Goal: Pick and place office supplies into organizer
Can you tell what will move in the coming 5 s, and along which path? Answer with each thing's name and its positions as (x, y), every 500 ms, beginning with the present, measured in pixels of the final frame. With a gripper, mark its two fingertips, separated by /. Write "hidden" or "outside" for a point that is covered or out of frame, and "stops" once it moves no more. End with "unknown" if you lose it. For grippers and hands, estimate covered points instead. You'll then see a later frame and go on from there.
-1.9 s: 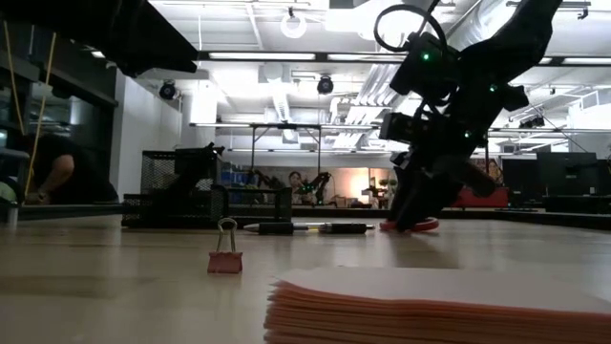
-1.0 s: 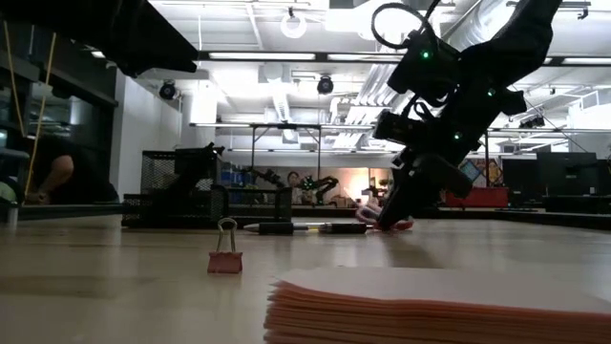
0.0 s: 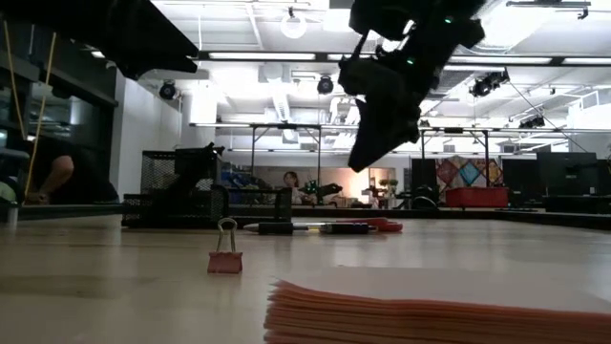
red-handled scissors: (368, 225) (368, 225) (368, 225) (368, 225) (368, 224) (372, 213) (384, 189) (382, 164) (374, 150) (370, 151) (365, 153)
robot's left gripper: (196, 60)/(197, 45) (196, 60)/(196, 45) (196, 60)/(196, 45) (196, 60)/(196, 44) (196, 60)/(196, 44) (196, 60)/(196, 44) (196, 60)/(196, 45) (212, 82)/(214, 68) (217, 92)/(204, 73) (219, 97)/(202, 75) (247, 97)/(233, 69)
robot's right gripper: (350, 168)/(354, 170) (358, 174)/(374, 183) (369, 210)/(384, 213) (363, 213)/(379, 217) (370, 232)/(382, 233) (386, 231)/(387, 231) (401, 194)/(401, 194) (411, 172)/(411, 172) (422, 162)/(421, 161) (406, 152)/(405, 152) (403, 155)/(402, 155)

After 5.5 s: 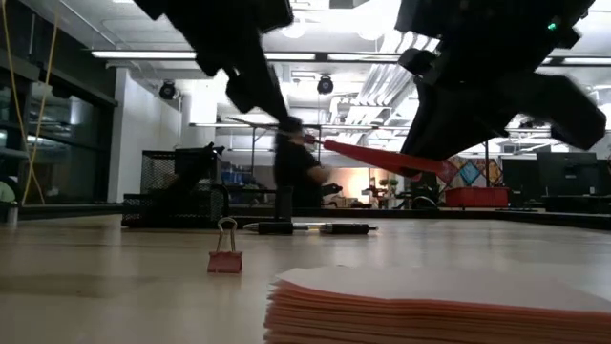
red-handled scissors: (361, 154) (348, 146) (346, 149) (347, 149) (349, 147) (352, 139) (351, 135) (349, 135) (349, 147) (357, 136) (358, 128)
robot's left gripper: (286, 113)/(272, 86) (273, 156)/(256, 141) (263, 147)/(260, 143) (261, 147)/(260, 146) (264, 144)/(263, 142) (274, 128)/(270, 119) (284, 104)/(278, 80) (275, 124)/(273, 116) (280, 152)/(280, 151) (294, 154)/(294, 154) (294, 157)/(294, 157)
robot's right gripper: (404, 171)/(404, 171) (400, 168)/(399, 167) (398, 170)/(397, 170) (400, 171)/(398, 169) (396, 165)/(395, 164) (395, 162)/(395, 161) (397, 146)/(396, 146) (398, 144)/(398, 143) (399, 144)/(396, 140) (410, 126)/(400, 107) (411, 107)/(401, 85)

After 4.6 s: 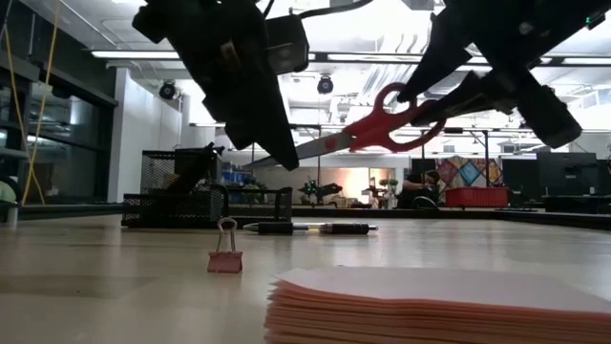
red-handled scissors: (358, 134) (359, 128) (331, 62) (250, 15) (202, 10) (194, 8) (186, 5) (190, 9) (197, 13) stops
robot's left gripper: (293, 156)/(293, 156) (294, 157)/(294, 157) (306, 112)/(306, 112) (227, 34)/(227, 34) (192, 38)/(192, 38) (163, 27)/(163, 27) (176, 45)/(176, 45) (180, 55)/(180, 55) (181, 62)/(181, 62) stops
robot's right gripper: (409, 122)/(399, 102) (412, 98)/(403, 77) (436, 33)/(428, 27) outside/(383, 4) (272, 13)/(274, 22) (320, 32)/(320, 39) (318, 3)/(313, 11) outside outside outside outside

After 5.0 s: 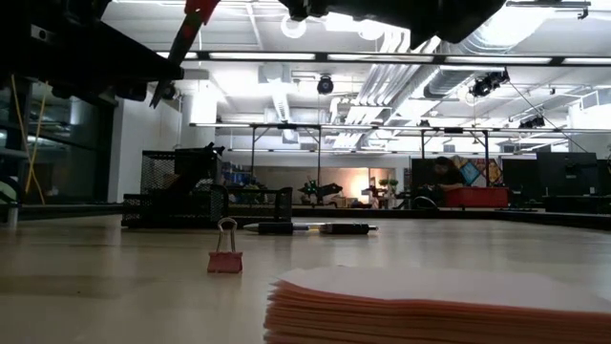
red-handled scissors: (197, 14) (209, 37) (221, 50) (211, 76) (201, 102) (202, 129) (205, 151) stops
robot's left gripper: (182, 64)/(181, 63) (185, 93)/(187, 94) (164, 62)/(170, 54) (163, 57)/(168, 47) (163, 57)/(168, 48) (164, 57)/(168, 47) (165, 56)/(167, 46) (165, 60)/(166, 52) (165, 61)/(166, 51) (166, 60)/(163, 43) (168, 29)/outside
robot's right gripper: outside (231, 1)/(231, 1) (242, 21)/(242, 21) (224, 44)/(224, 45) (212, 78)/(212, 78) (207, 77)/(209, 78) (199, 62)/(204, 66) (160, 88)/(162, 85) (215, 92)/(216, 98) (257, 111)/(260, 119) (265, 130)/(273, 145)

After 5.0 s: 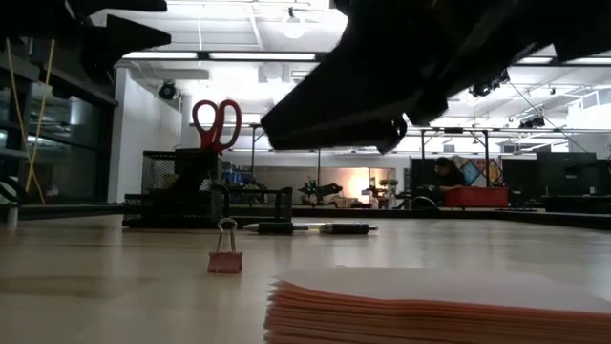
pink binder clip: (225, 252) (225, 252) (225, 252) (225, 252) (225, 252) (224, 250) (212, 234) (185, 203) (172, 188) hidden hidden
robot's left gripper: (168, 29)/outside (169, 30)/outside (168, 32)/outside (168, 34)/(161, 4) (168, 36)/(161, 5) (168, 36)/(161, 5) (168, 36)/(161, 6) (168, 31)/outside outside outside outside
robot's right gripper: (265, 130)/(273, 145) (244, 190)/(256, 198) (247, 182)/(257, 195) (220, 248)/(236, 249) (218, 265)/(235, 263) (222, 264)/(230, 263) (212, 243)/(212, 243) (173, 202)/(173, 202) (163, 177)/(163, 177) (182, 157)/(182, 157) (188, 162)/(188, 162)

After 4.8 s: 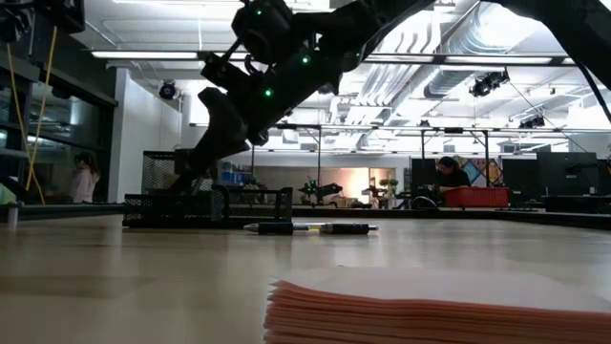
robot's left gripper: outside outside outside outside outside outside (135, 33)/(116, 1) (65, 80)/(31, 54) outside outside outside
robot's right gripper: (189, 162)/(189, 162) (178, 156)/(180, 157) (174, 155)/(181, 156) (128, 132)/(134, 136) (109, 138)/(117, 144) (290, 22)/(289, 37) (452, 75)/(441, 84) (472, 110)/(459, 118) (470, 109)/(458, 118) (470, 111)/(458, 120) (470, 115)/(458, 123)

